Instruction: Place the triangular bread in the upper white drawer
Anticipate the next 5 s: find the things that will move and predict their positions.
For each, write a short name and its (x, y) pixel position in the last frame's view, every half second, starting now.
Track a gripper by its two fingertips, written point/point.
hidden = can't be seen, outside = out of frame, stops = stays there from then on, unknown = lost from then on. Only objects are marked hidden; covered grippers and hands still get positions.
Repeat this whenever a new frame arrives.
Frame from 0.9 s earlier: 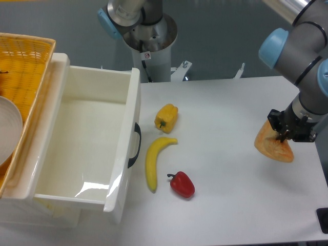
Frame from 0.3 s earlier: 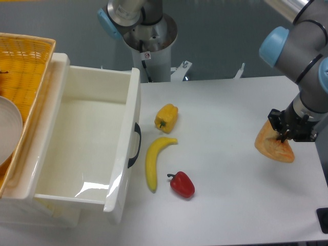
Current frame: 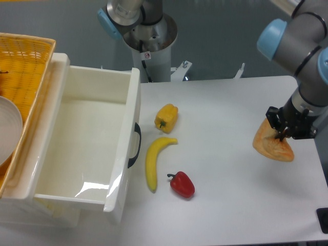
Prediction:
triangular bread: (272, 142) (251, 134) (216, 130) (171, 126) (126, 122) (98, 124) (97, 134) (107, 150) stops
gripper: (279, 137)/(279, 137) (258, 127)/(258, 127) (222, 123)/(222, 123) (183, 114)/(183, 114) (115, 109)/(115, 109) (106, 116)/(106, 116) (104, 123)/(101, 122) (110, 135)/(87, 118) (123, 136)/(91, 119) (166, 135)/(130, 124) (219, 135)/(184, 127)

